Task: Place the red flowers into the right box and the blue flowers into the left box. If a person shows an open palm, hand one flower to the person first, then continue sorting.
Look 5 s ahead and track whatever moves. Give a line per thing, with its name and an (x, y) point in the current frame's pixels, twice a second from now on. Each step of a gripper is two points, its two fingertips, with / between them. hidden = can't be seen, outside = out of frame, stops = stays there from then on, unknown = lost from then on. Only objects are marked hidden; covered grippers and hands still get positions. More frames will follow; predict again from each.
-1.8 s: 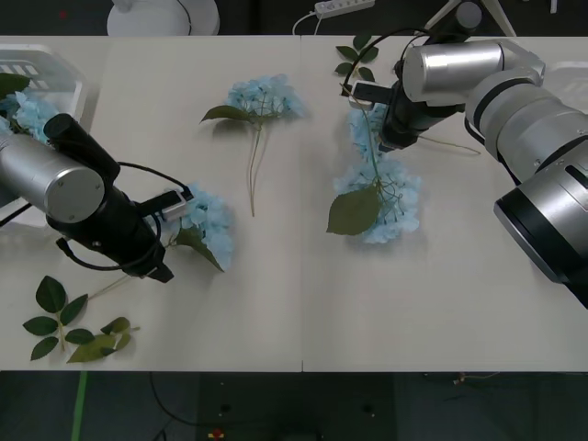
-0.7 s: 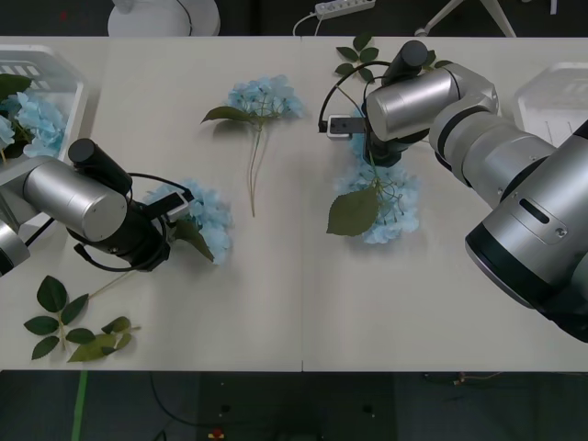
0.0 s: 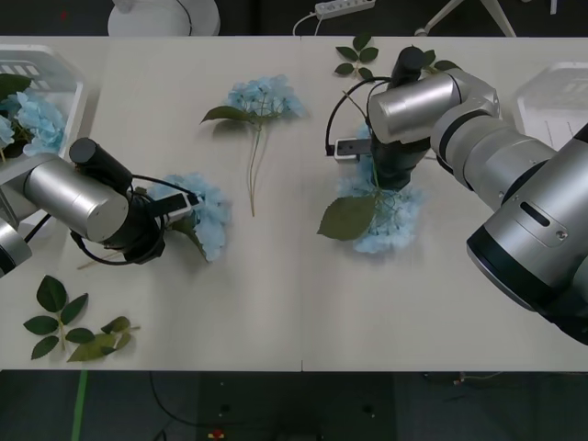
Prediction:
blue hydrangea with leaf: (185, 218) (65, 123) hidden hidden hidden hidden hidden hidden hidden hidden hidden
blue hydrangea with broad leaf: (373, 206) (370, 230) (369, 240) stops
blue hydrangea with leaf: (390, 155) (414, 176) (424, 184) (424, 184) (424, 184) (424, 184) (424, 184) (424, 184) (422, 183) (417, 178) (413, 93)
robot's left gripper: (155, 237)/(155, 237) (37, 147)/(37, 146) outside outside outside (16, 163)/outside (165, 163)/(113, 160) (253, 152)/(206, 148) (272, 158)/(228, 156) (277, 185)/(234, 180) (261, 180)/(244, 177)
robot's right gripper: (382, 172)/(382, 172) (405, 199)/(405, 199) (437, 190)/(449, 165) (499, 165)/(514, 128) (475, 187)/(482, 141) (493, 202)/(509, 158) (455, 223)/(472, 183) (444, 236)/(463, 200) (443, 221)/(454, 203) (434, 204)/(435, 203) (426, 145)/(427, 145)

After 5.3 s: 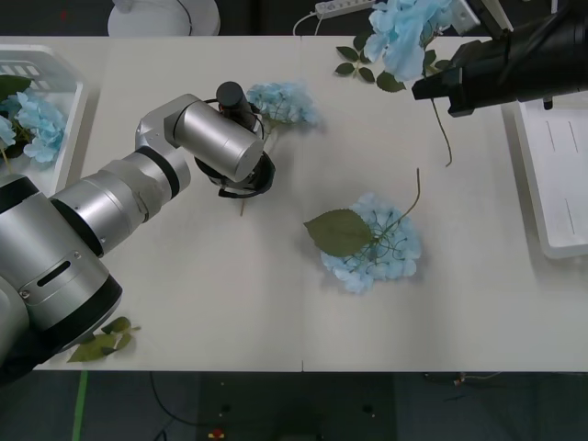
blue hydrangea with leaf: (274, 116) (253, 89) (105, 40) hidden hidden hidden hidden hidden hidden hidden hidden
blue hydrangea with leaf: (411, 42) (369, 2) hidden hidden (191, 2) (188, 6) (187, 6) (177, 11) (171, 15) (172, 15) (166, 15)
robot's left gripper: (252, 179)/(251, 179) (214, 147)/(214, 147) outside outside outside outside (47, 187)/outside (174, 176)/(144, 181) (212, 131)/(177, 138) (239, 107)/(205, 118) (243, 101)/(214, 112)
robot's right gripper: (414, 87)/(414, 86) (361, 10)/(362, 10) outside (204, 8)/(205, 8) (169, 34)/(170, 34) (168, 39)/(169, 38) (168, 37)/(168, 37) (166, 47)/(167, 47) (166, 48)/(167, 47) (170, 44)/(171, 44) (171, 45)/(172, 44)

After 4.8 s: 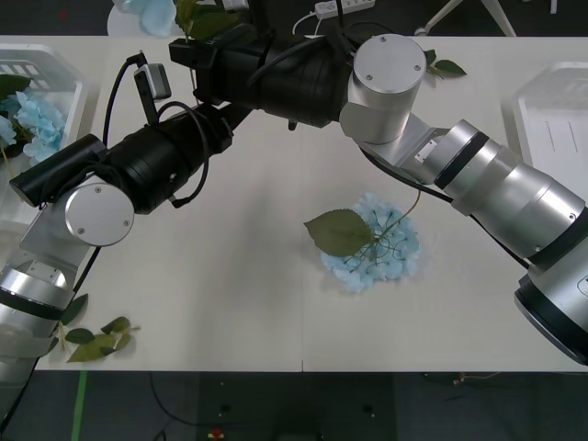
blue hydrangea with leaf: hidden hidden hidden hidden hidden hidden (4, 123) (40, 144) (76, 168) (83, 172) (83, 172)
blue hydrangea with leaf: (172, 15) (157, 15) (142, 15) (88, 12) (23, 7) hidden (32, 77) (67, 97) (102, 127) (107, 132) (107, 132)
robot's left gripper: (247, 101)/(213, 113) (233, 105)/(222, 109) (229, 106)/(229, 107) (207, 107)/(206, 107) (35, 94)/(34, 95) outside outside outside outside (100, 142)/(64, 149) (185, 180)/(147, 179)
robot's right gripper: (170, 44)/(171, 44) (171, 44)/(172, 44) (167, 45)/(180, 38) (155, 54)/(192, 34) (219, 63)/(249, 56) (311, 131)/(355, 137) (379, 172)/(430, 168) (382, 216)/(426, 196) (390, 235)/(430, 210) (401, 267)/(436, 237) (410, 263)/(412, 262)

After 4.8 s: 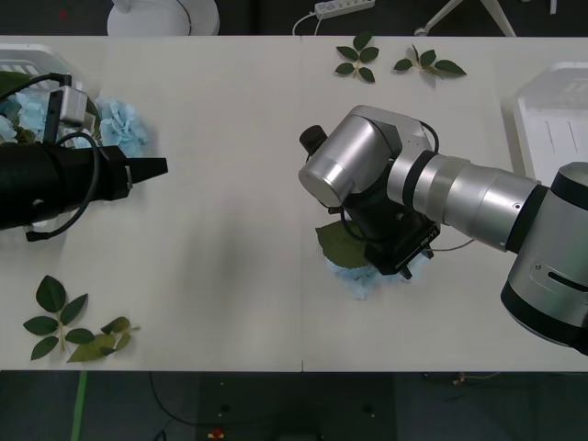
blue hydrangea with broad leaf: (379, 252) (342, 208) (285, 137) (206, 36) (199, 23) (195, 18) (194, 19) (194, 20) (195, 20) (193, 20) (184, 21)
robot's left gripper: (164, 166)/(127, 167) (199, 189)/(162, 186) (153, 209)/(116, 188) (136, 247)/(117, 205) (157, 242)/(143, 204) (227, 161)/(208, 152) (271, 132)/(248, 137) (293, 107)/(272, 124) (286, 109)/(279, 117) (281, 112)/(281, 112) (280, 112)/(280, 112)
robot's right gripper: (408, 272)/(424, 257) (402, 261)/(403, 260) (316, 162)/(317, 161) (208, 55)/(209, 54) (188, 28)/(189, 28) (182, 28)/(183, 27) (179, 31)/(181, 30) (179, 32)/(181, 31) (180, 32)/(182, 31) (178, 33)/(185, 30) (157, 41)/(202, 23)

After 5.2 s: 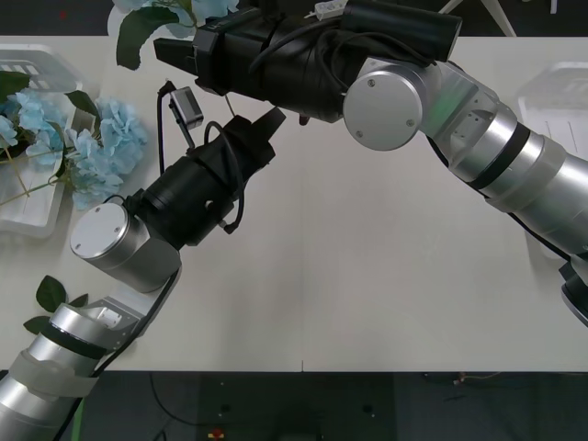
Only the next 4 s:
blue hydrangea with broad leaf: (180, 22) (50, 4) hidden hidden (24, 81) (45, 87) (57, 90) stops
robot's left gripper: (279, 111)/(278, 112) (154, 82)/(153, 83) outside outside outside outside outside (132, 180)/(102, 162) (207, 194)/(186, 161)
robot's right gripper: (158, 41)/(203, 22) (213, 59)/(251, 38) (304, 110)/(325, 73) (378, 121)/(379, 70) (381, 123)/(384, 64) stops

